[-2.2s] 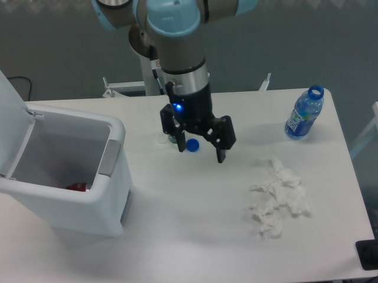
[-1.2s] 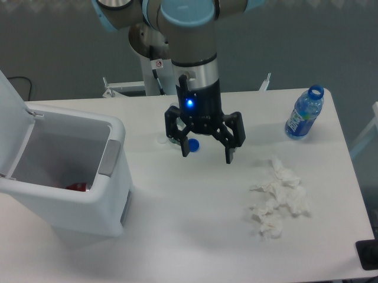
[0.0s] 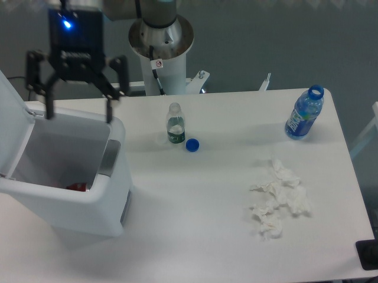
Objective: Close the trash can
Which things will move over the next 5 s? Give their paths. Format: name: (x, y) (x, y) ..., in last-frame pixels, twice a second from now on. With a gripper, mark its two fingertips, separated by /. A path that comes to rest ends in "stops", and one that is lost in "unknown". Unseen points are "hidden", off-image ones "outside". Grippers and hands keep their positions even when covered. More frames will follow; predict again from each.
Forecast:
white trash can lid: (5, 121) (5, 121) (5, 121) (5, 121) (5, 121) (5, 121) (5, 121) (5, 121) (8, 121) (16, 125) (31, 135)
gripper: (105, 124)/(51, 120) (68, 90)/(6, 80) (12, 79)/outside outside outside outside outside outside outside (14, 89)/outside (46, 115)/outside

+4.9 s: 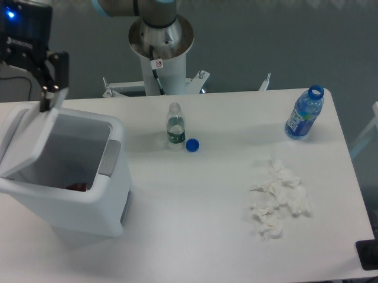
white trash can lid: (30, 134) (42, 140) (47, 144) (42, 141) (50, 145) (52, 147) (54, 149) stops
gripper: (42, 113)/outside (80, 138)/(32, 126) (84, 146)/(38, 134) (94, 148)/(48, 136) (120, 147)/(75, 142) (130, 145)/(86, 141) (127, 148)/(84, 144) (128, 153)/(86, 149) (128, 156)/(86, 151) stops

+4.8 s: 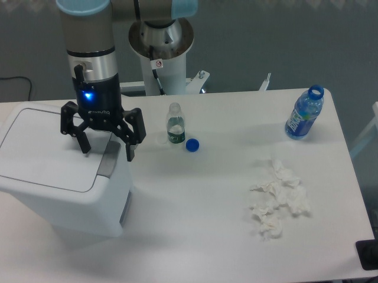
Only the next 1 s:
gripper: (129, 159)/(88, 154) (127, 155)/(84, 150) (174, 143)/(129, 145)

